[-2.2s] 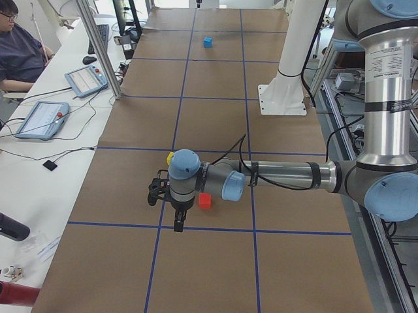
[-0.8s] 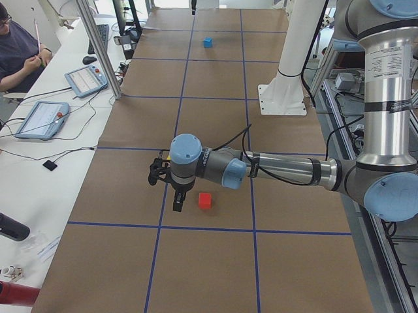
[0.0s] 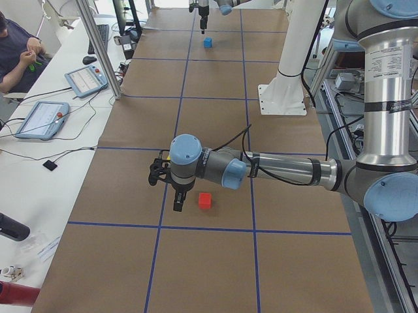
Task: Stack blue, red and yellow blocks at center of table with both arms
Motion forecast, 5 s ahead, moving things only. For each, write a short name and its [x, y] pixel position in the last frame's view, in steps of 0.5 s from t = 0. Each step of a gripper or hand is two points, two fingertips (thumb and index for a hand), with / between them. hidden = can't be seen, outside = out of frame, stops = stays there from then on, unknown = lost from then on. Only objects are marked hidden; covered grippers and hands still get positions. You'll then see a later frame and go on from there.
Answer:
blue block: [208, 42] [208, 42] [208, 42] [207, 43] [198, 52] [190, 63] [196, 86] [198, 89] [200, 92] [201, 95] [201, 95]
green-handled reacher stick: [38, 35] [39, 35] [40, 35] [41, 35] [41, 35] [41, 35] [40, 35] [37, 35] [34, 35] [31, 35] [29, 35]
hand on the right: [29, 48]/[34, 53] [31, 47]/[34, 53] [32, 47]/[35, 53] [33, 47]/[35, 53] [34, 47]/[36, 53] [34, 47]/[36, 53] [36, 49]/[39, 56] [34, 55]/[38, 61] [33, 60]/[36, 67] [31, 65]/[35, 72] [30, 65]/[35, 72]
robot's right gripper: [204, 36]/[206, 31] [208, 42]/[210, 37] [210, 45]/[212, 39] [208, 45]/[209, 41] [196, 44]/[197, 41] [193, 64]/[192, 60] [200, 92]/[200, 87] [203, 97]/[203, 92] [203, 98]/[203, 92] [202, 97]/[202, 88] [189, 75]/[190, 67]

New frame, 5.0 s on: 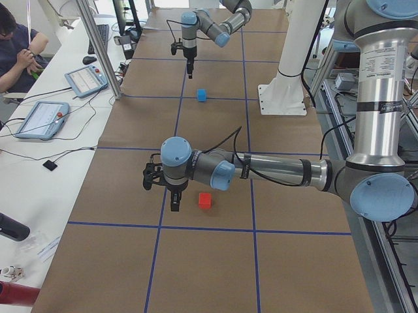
red block: [205, 201] [205, 201] [205, 201] [205, 201] [205, 201] [205, 201] [202, 187] [195, 142] [188, 95] [191, 90] [196, 88]
green-handled reacher stick: [29, 35] [29, 35] [30, 35] [31, 35] [32, 35] [32, 35] [32, 35] [32, 36] [34, 38] [37, 38] [40, 38]
hand on the left: [29, 50]/[34, 54] [29, 50]/[33, 54] [29, 50]/[34, 53] [30, 50]/[34, 54] [31, 50]/[35, 54] [31, 50]/[35, 54] [31, 50]/[36, 54] [32, 51]/[37, 55] [32, 53]/[38, 57] [35, 54]/[40, 58] [38, 56]/[42, 59]
robot's left gripper: [176, 206]/[178, 185] [184, 202]/[184, 183] [194, 203]/[194, 185] [200, 203]/[200, 185] [204, 208]/[205, 191] [206, 212]/[207, 196] [205, 200]/[205, 190] [194, 143]/[194, 135] [191, 100]/[189, 94] [193, 93]/[191, 87] [200, 93]/[199, 88]
robot's right gripper: [189, 75]/[190, 68] [180, 49]/[180, 42] [179, 43]/[179, 35] [180, 42]/[180, 35] stops

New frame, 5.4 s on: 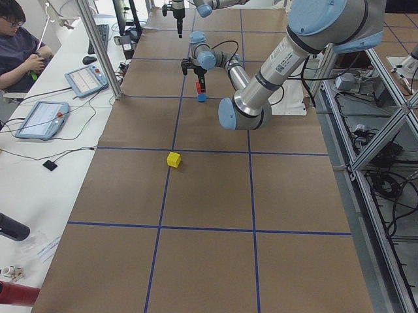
yellow block: [174, 159] [174, 159] [174, 159] [174, 159] [174, 159] [174, 159] [174, 159] [174, 159] [174, 159] [174, 156] [174, 146]
green-handled reacher stick: [42, 37] [46, 30] [50, 22] [52, 17] [52, 16] [52, 16] [51, 16] [49, 18] [47, 19] [46, 21] [46, 27]
hand on the right: [36, 56]/[38, 62] [33, 43]/[34, 46] [31, 30]/[29, 30] [29, 21]/[26, 19] [29, 21]/[26, 19] [29, 21]/[26, 18] [30, 22]/[26, 20] [30, 24]/[27, 22] [30, 26]/[28, 24] [29, 29]/[28, 28] [26, 35]/[27, 36]
robot's left gripper: [203, 93]/[202, 87] [203, 93]/[202, 87] [203, 93]/[201, 85] [202, 89]/[200, 79] [191, 92]/[192, 80] [182, 125]/[189, 114] [180, 151]/[188, 138] [178, 157]/[186, 145] [172, 159]/[180, 147] [168, 164]/[176, 152] [167, 165]/[174, 154]

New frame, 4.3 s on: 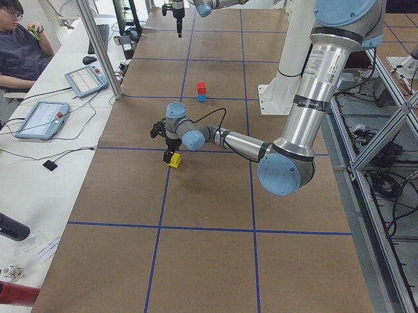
yellow block: [174, 159] [174, 149] [175, 140] [175, 129] [186, 95] [192, 83] [195, 81] [199, 79] stops
green-handled reacher stick: [46, 20] [46, 25] [47, 30] [47, 35] [44, 32] [43, 27] [43, 21] [43, 15] [49, 14] [54, 16] [51, 21]
hand on the left: outside outside outside [30, 50]/[35, 57] [33, 52]/[37, 57] [35, 54]/[39, 58] [37, 56]/[41, 60] [38, 58]/[43, 61] [39, 59]/[44, 62] [39, 59]/[44, 63] outside
hand on the right: [30, 27]/[29, 25] [27, 33]/[27, 33] [23, 38]/[26, 40] [20, 43]/[25, 48] [23, 39]/[29, 45] [27, 31]/[31, 35] [31, 23]/[33, 23] [35, 14]/[34, 10] [37, 11]/[36, 7] stops
robot's left gripper: [169, 162]/[177, 150] [166, 165]/[174, 153] [169, 161]/[173, 154] [169, 139]/[172, 131] [179, 99]/[179, 92] [199, 77]/[197, 71] [196, 80]/[193, 75] [197, 83]/[195, 77] stops

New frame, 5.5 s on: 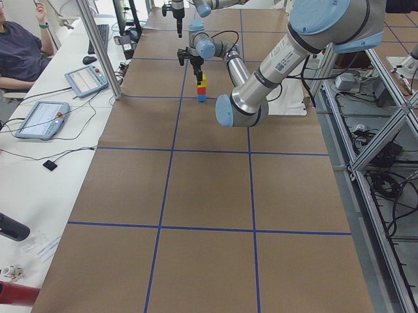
hand on the right: [37, 9]/[38, 4] [37, 9]/[38, 4] [37, 10]/[38, 4] [37, 9]/[37, 4] [36, 9]/[37, 4] [35, 9]/[35, 3] [32, 9]/[32, 3] [29, 9]/[29, 3] stops
robot's left gripper: [199, 86]/[196, 77] [198, 84]/[195, 74] [197, 84]/[197, 72] [190, 117]/[193, 104] [170, 166]/[178, 149] [169, 200]/[177, 179] [174, 216]/[181, 194] [176, 220]/[181, 197] stops
robot's right gripper: [181, 39]/[181, 32] [181, 39]/[181, 31] [180, 38]/[181, 30] [179, 36]/[179, 28] [183, 24]/[184, 19] [191, 12]/[194, 9] [201, 12]/[203, 8] [205, 12]/[207, 8] [207, 13]/[209, 7] [207, 6]/[209, 1] [207, 6]/[209, 1]

